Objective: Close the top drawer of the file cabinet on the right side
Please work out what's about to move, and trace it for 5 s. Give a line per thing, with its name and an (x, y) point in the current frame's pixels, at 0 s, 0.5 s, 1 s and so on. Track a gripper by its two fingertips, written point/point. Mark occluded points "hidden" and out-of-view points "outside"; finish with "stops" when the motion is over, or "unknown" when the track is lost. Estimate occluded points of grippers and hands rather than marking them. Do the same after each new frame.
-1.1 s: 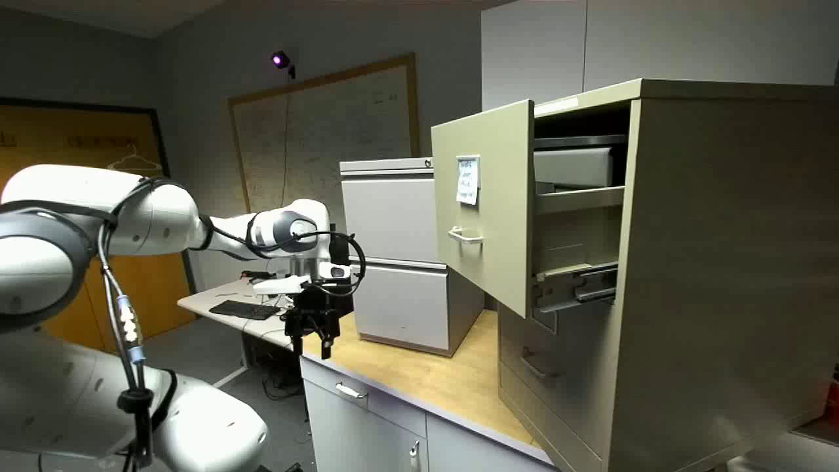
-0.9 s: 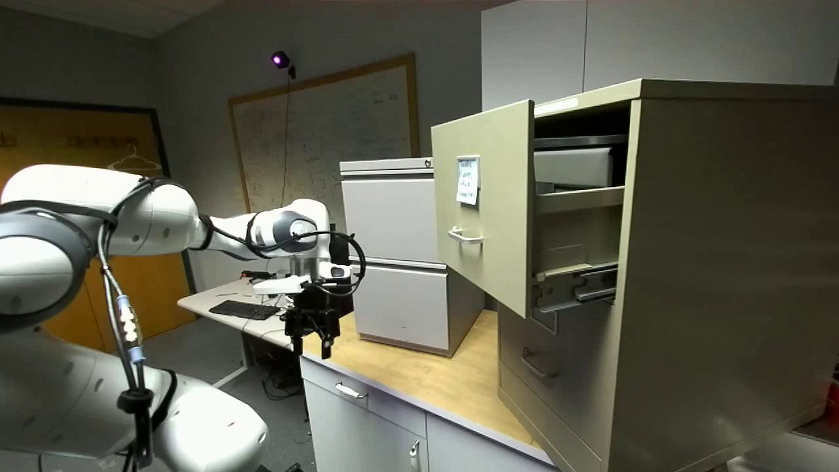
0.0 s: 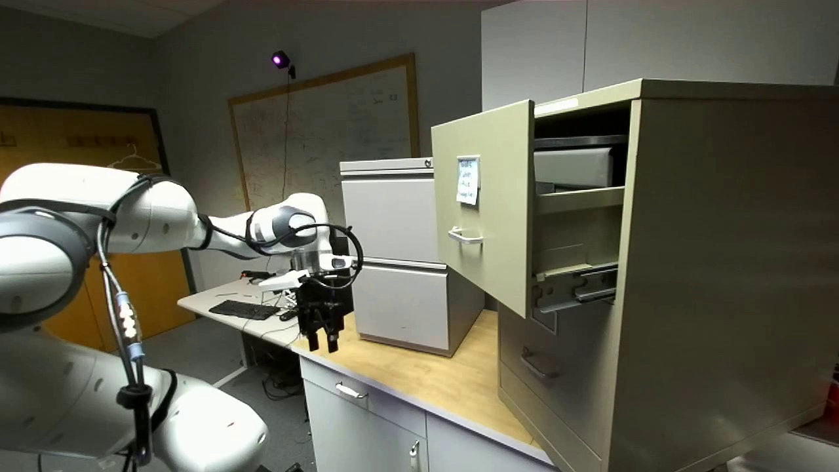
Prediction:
beige file drawer with paper label: (519, 206) (519, 206) (519, 206) (519, 206) (519, 206) (519, 206) (520, 206) (524, 206) (535, 204) (546, 202) (556, 200)
gripper: (332, 350)/(314, 349) (350, 321)/(346, 322) (370, 295)/(370, 295) (405, 270)/(405, 270) (412, 240)/(412, 240) (420, 217)/(420, 217) (451, 232)/(451, 232) (453, 235)/(454, 235) (469, 238)/(469, 238) (490, 247)/(490, 247) (506, 247)/(506, 247)

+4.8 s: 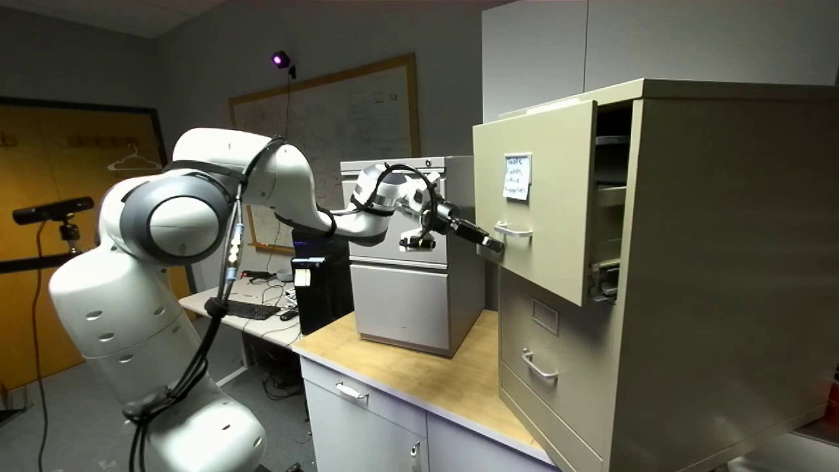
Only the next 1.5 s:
beige file drawer with paper label: (553, 201) (560, 199) (564, 198) (572, 197)
gripper: (501, 248)/(501, 248) (512, 247)/(512, 247) (518, 251)/(518, 251) (531, 252)/(531, 252)

